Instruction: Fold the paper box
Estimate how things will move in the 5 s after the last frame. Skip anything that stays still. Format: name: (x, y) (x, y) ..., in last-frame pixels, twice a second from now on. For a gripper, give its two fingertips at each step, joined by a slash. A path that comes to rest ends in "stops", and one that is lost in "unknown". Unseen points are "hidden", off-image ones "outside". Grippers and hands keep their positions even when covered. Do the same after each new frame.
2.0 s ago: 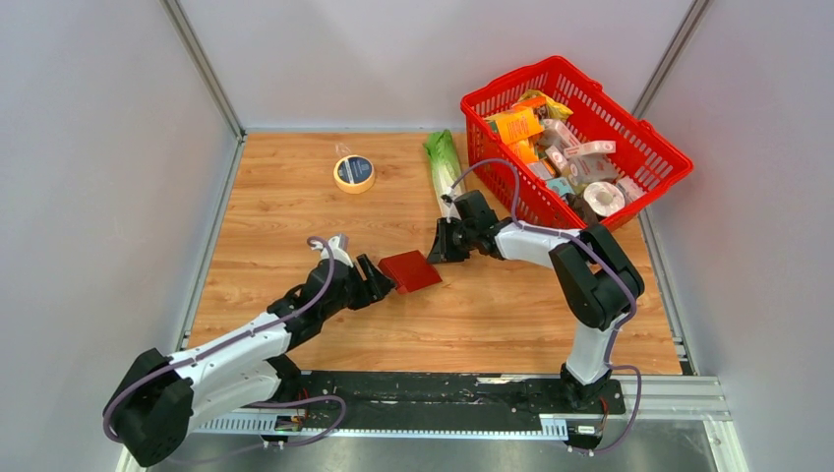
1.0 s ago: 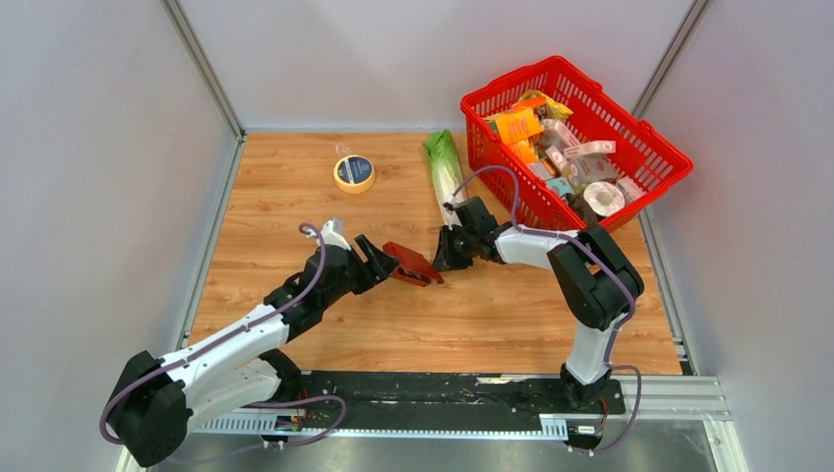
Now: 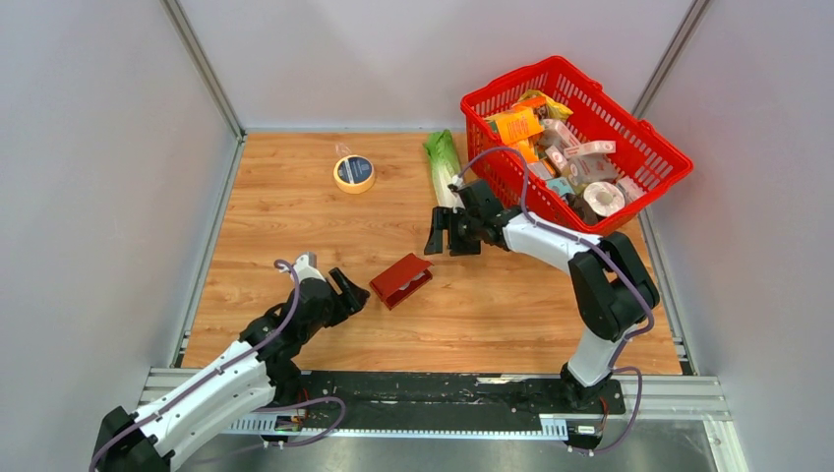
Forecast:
red paper box: (401, 280) (401, 280) (405, 282) (405, 283) (404, 279) (403, 275) (403, 282) (400, 297) (400, 302) (400, 304) (424, 316)
robot's left gripper: (347, 303)/(366, 292) (356, 300)/(374, 288) (367, 299)/(385, 287) (372, 298)/(390, 286) (377, 296)/(393, 285) (388, 286)/(395, 280) (383, 286)/(387, 281) (383, 309)/(384, 303) (382, 312)/(383, 305) (364, 309)/(373, 295) (353, 295)/(366, 292)
robot's right gripper: (426, 252)/(450, 253) (418, 260)/(436, 260) (422, 269)/(434, 269) (425, 269)/(429, 269) (425, 266)/(426, 266) (426, 264)/(428, 264) (413, 288)/(440, 270) (395, 328)/(407, 294) (391, 313)/(398, 295) (400, 312)/(405, 303) (413, 311)/(419, 302)

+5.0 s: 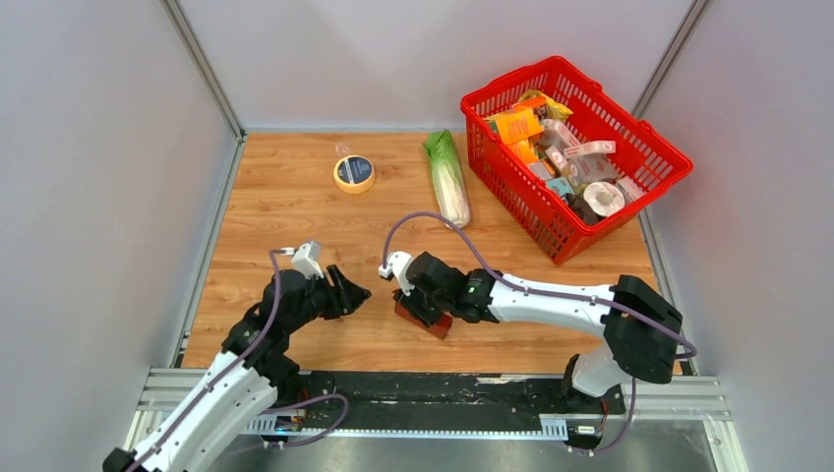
robot's left gripper: (355, 295)/(369, 292) (389, 282)/(398, 286) (395, 291)/(402, 295) (398, 290)/(402, 292) (402, 295)/(403, 296) (402, 295)/(402, 295) (393, 293)/(396, 295) (395, 291)/(401, 294) (397, 286)/(404, 290) (400, 280)/(402, 282) (402, 282)/(402, 282)

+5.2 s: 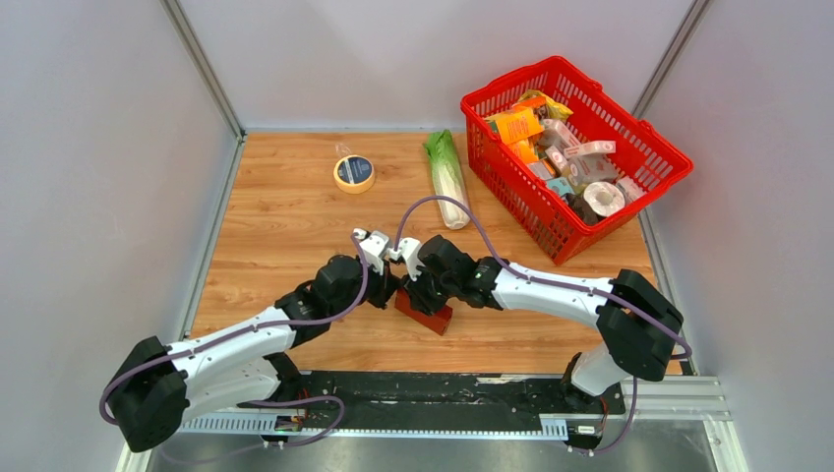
robot's right gripper: (412, 307)/(417, 300) (412, 306)/(417, 298) (410, 305)/(415, 298) (410, 305)/(417, 296) (414, 305)/(425, 291) (419, 305)/(438, 286) (451, 297)/(472, 290) (451, 300)/(460, 298) stops

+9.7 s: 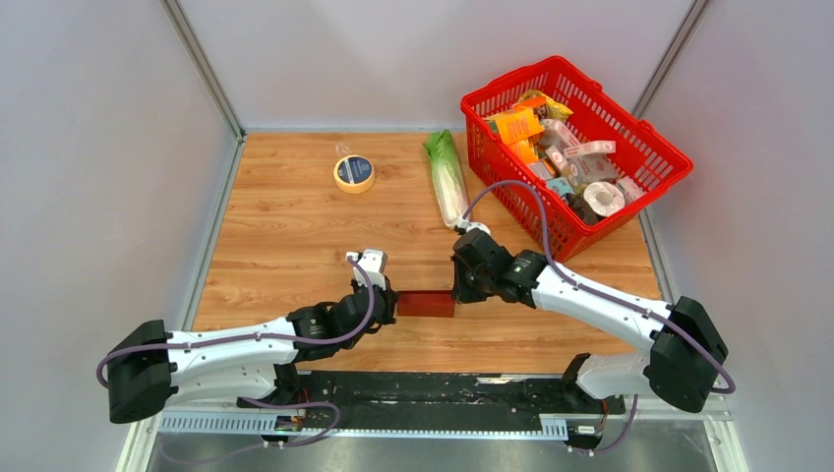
robot's right gripper: (455, 295)/(455, 295) (456, 298)/(456, 298) (455, 297)/(455, 297) (454, 296)/(454, 296) (454, 296)/(454, 296) (453, 293)/(453, 293) (452, 297)/(455, 296) (451, 305)/(480, 301) (435, 287)/(460, 310) (430, 290)/(446, 312) (429, 290)/(439, 305)

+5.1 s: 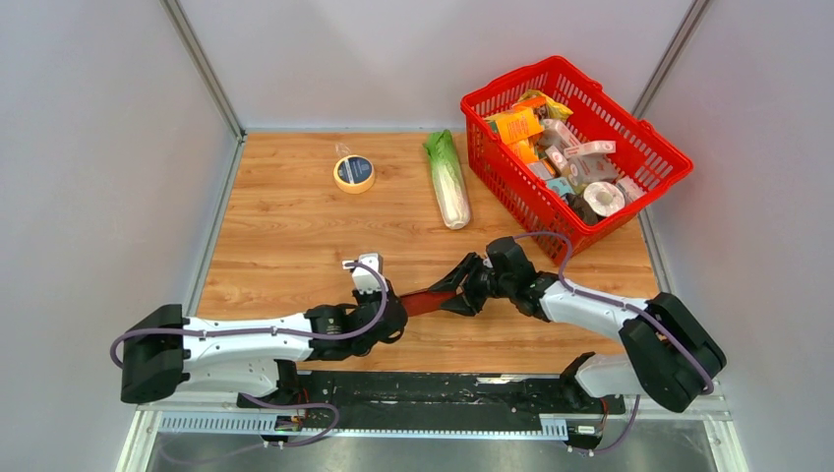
robot's left gripper: (399, 300)/(399, 300) (381, 316)/(392, 317) (384, 297)/(390, 297) (409, 292)/(409, 292) (412, 303)/(412, 303) (412, 302)/(412, 302) (409, 301)/(409, 301) (410, 302)/(410, 302) (411, 306)/(411, 306) (392, 317)/(405, 320) (379, 310)/(396, 309)
robot's right gripper: (429, 290)/(438, 305) (428, 290)/(434, 302) (429, 293)/(434, 301) (431, 295)/(434, 299) (432, 295)/(434, 299) (435, 291)/(450, 302) (452, 274)/(466, 277) (449, 277)/(456, 278) (453, 282)/(454, 282) (466, 303)/(486, 306) (455, 294)/(474, 295)

